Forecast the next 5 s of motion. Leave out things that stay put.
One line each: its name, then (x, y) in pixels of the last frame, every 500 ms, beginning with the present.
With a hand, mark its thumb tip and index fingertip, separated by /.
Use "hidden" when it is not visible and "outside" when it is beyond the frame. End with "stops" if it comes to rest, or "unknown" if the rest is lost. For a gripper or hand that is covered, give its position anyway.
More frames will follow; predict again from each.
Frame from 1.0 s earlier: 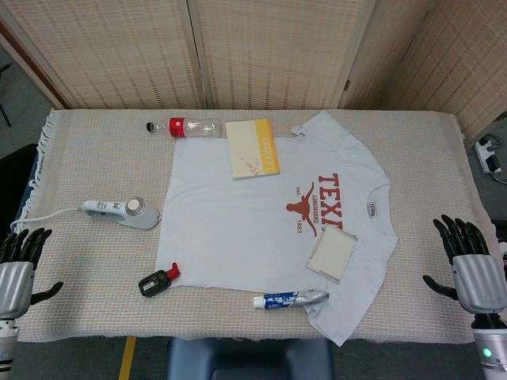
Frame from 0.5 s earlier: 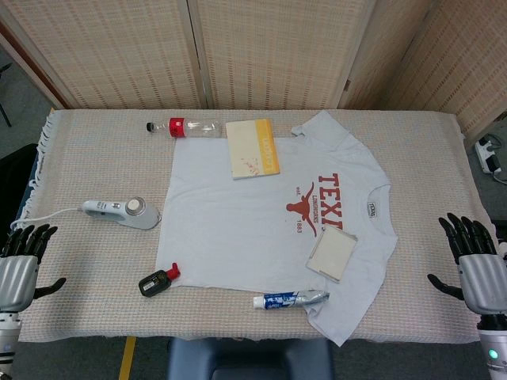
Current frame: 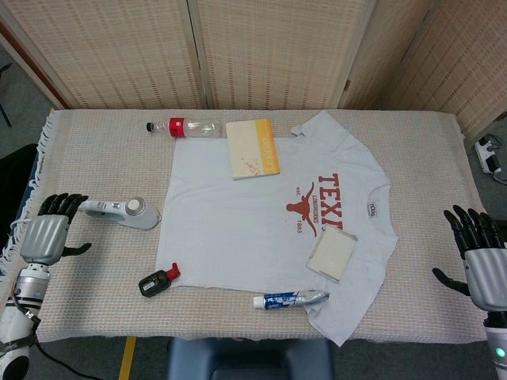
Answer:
white handheld iron: (124, 213) (124, 213) (124, 213) (124, 213) (129, 210) (133, 206) (158, 211) (189, 215) (196, 216) (177, 210) (153, 203)
left robot hand: (90, 245)/(88, 197) (99, 224)/(99, 186) (104, 215)/(106, 186) (113, 215)/(116, 196) (123, 213)/(124, 197) (124, 211)/(126, 195) (148, 214)/(152, 198) (179, 216)/(183, 201) (186, 217)/(191, 202) (170, 212)/(172, 197) (147, 207)/(148, 191)
right robot hand: (433, 270)/(444, 211) (439, 271)/(452, 211) (440, 271)/(453, 212) (435, 273)/(447, 214) (418, 280)/(420, 222) (383, 285)/(371, 237) (350, 276)/(329, 248) (320, 263)/(297, 244) (305, 261)/(283, 244) stops

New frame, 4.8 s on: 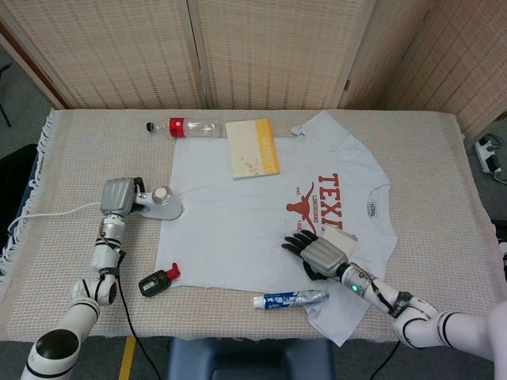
white handheld iron: (148, 203) (161, 203) (176, 208) (178, 211) (151, 210) (193, 217) (188, 223) (168, 237) (139, 214) (117, 214) (108, 214)
left robot hand: (143, 207)/(143, 192) (153, 206)/(154, 191) (169, 210)/(170, 196) (172, 212)/(173, 198) (143, 213)/(145, 198) (185, 218)/(189, 203) (181, 223)/(184, 209) (158, 237)/(163, 223) (129, 217)/(130, 202) (111, 219)/(106, 183) (99, 220)/(88, 178)
right robot hand: (304, 263)/(282, 245) (306, 264)/(283, 247) (306, 264)/(283, 247) (307, 264)/(284, 246) (306, 264)/(283, 245) (307, 264)/(284, 245) (307, 264)/(284, 245) (306, 264)/(284, 246) (311, 264)/(288, 247) (309, 264)/(287, 246) (315, 260)/(292, 241)

